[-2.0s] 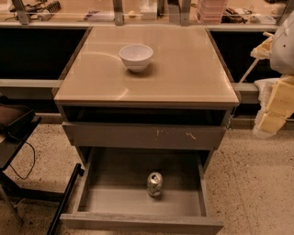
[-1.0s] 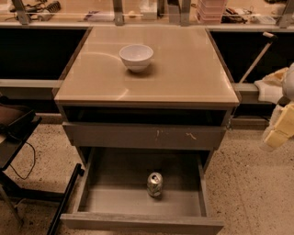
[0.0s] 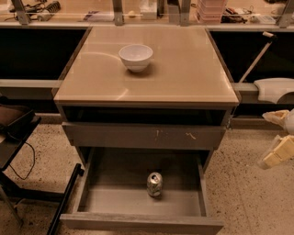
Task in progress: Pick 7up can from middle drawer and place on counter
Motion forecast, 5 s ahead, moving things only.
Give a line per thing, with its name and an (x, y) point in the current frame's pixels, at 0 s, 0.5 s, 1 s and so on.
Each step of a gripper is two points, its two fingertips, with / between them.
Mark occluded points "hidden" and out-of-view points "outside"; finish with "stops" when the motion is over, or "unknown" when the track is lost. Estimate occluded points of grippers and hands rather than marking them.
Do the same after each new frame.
silver and green 7up can: (155, 185) (155, 185) (155, 185) (155, 185) (155, 185) (155, 185) (155, 185) (152, 185) (136, 188) (123, 191) (124, 190)
robot gripper: (260, 166)/(263, 115) (240, 192)/(248, 145) (220, 218)/(232, 174) (203, 220)/(222, 186) (203, 221)/(223, 186) (179, 208)/(200, 175) (163, 193)/(187, 164) (147, 199)/(171, 170) (115, 209)/(139, 179) (98, 213)/(122, 182) (102, 204)/(126, 174)

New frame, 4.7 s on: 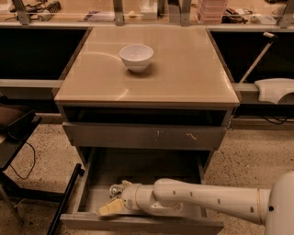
robot gripper: (98, 213)/(123, 181) (103, 199)/(128, 171) (98, 200)/(124, 170) (88, 208)/(117, 174) (84, 210)/(114, 174) (103, 194)/(124, 174) (110, 192)/(127, 177) (110, 197)/(126, 182) (109, 200)/(125, 184) (111, 197)/(124, 184) (113, 194)/(122, 185)

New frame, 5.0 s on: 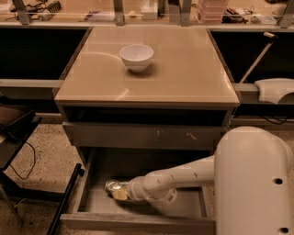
silver and green 7up can: (119, 188) (118, 185) (130, 180) (152, 172) (176, 158) (189, 148) (184, 142) (183, 133) (187, 117) (192, 102) (188, 89)
robot gripper: (113, 194)/(122, 185) (116, 192)/(125, 183) (129, 188)/(139, 179) (151, 182)/(163, 172) (174, 170)/(187, 159) (187, 160)/(201, 149) (183, 155)/(198, 144) (181, 146)/(198, 135) (185, 133)/(205, 121) (189, 119)/(213, 107) (186, 106)/(209, 95)

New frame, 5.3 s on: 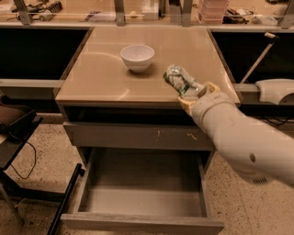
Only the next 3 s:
silver and green 7up can: (182, 82) (190, 68) (194, 63) (202, 61) (207, 60) stops
robot gripper: (181, 98)/(203, 87) (188, 82)/(208, 72) (192, 77)/(212, 67) (200, 74)/(218, 64) (205, 73)/(222, 62) stops

